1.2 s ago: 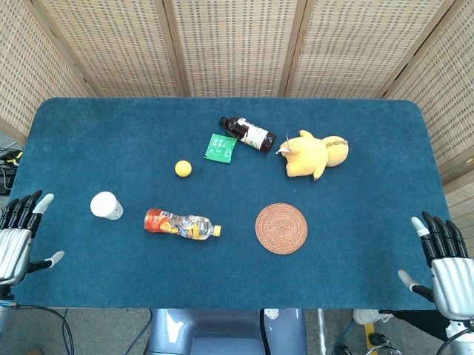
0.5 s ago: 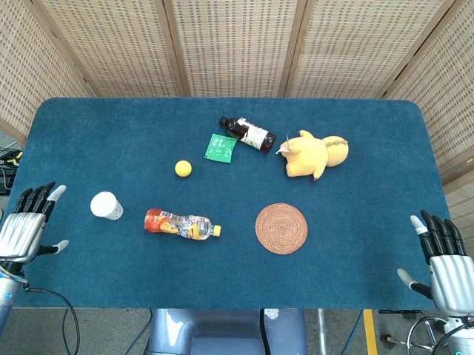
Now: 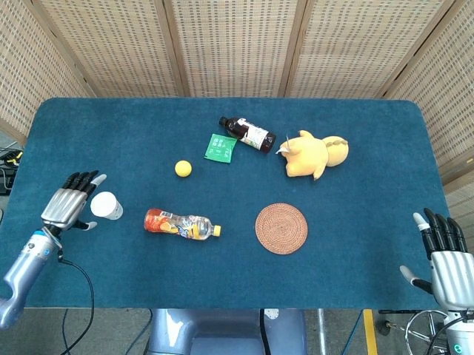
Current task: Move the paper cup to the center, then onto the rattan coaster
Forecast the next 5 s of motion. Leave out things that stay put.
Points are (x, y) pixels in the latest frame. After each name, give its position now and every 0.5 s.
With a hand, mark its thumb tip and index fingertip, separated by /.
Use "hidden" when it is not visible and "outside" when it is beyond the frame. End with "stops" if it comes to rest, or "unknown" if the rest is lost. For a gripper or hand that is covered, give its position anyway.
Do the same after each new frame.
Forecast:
white paper cup: (107, 206) (107, 210) (109, 197) (166, 174) (198, 187) (203, 189) stops
left robot hand: (96, 223)/(105, 176) (109, 222)/(125, 174) (110, 207)/(124, 181) (167, 184)/(184, 159) (200, 197)/(215, 176) (196, 195)/(212, 160) (170, 192)/(181, 143) (89, 207)/(77, 152) (65, 226)/(51, 170) (61, 226)/(46, 171) (59, 224)/(44, 169)
right robot hand: (401, 267)/(415, 214) (401, 267)/(414, 214) (403, 266)/(416, 213) (414, 261)/(431, 209) (424, 262)/(444, 209) (423, 262)/(444, 210) (417, 262)/(436, 210) (389, 256)/(396, 203) (313, 228)/(297, 180) (233, 212)/(207, 171) (203, 209)/(184, 180)

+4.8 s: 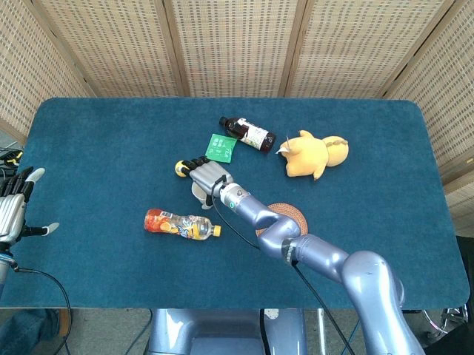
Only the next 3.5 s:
white paper cup: (204, 190) (206, 191) (217, 196) (249, 209) (283, 222) stops
left robot hand: (58, 224)/(43, 169) (60, 225)/(46, 170) (65, 228)/(54, 172) (73, 233)/(67, 177) (77, 235)/(72, 179) (78, 236)/(74, 180) (77, 236)/(72, 180) (75, 238)/(69, 182)
right robot hand: (204, 207)/(182, 170) (203, 210)/(188, 190) (214, 208)/(202, 193) (244, 220)/(234, 206) (277, 233)/(268, 219) (276, 236)/(264, 218) (282, 237)/(258, 202) (307, 223)/(282, 179)

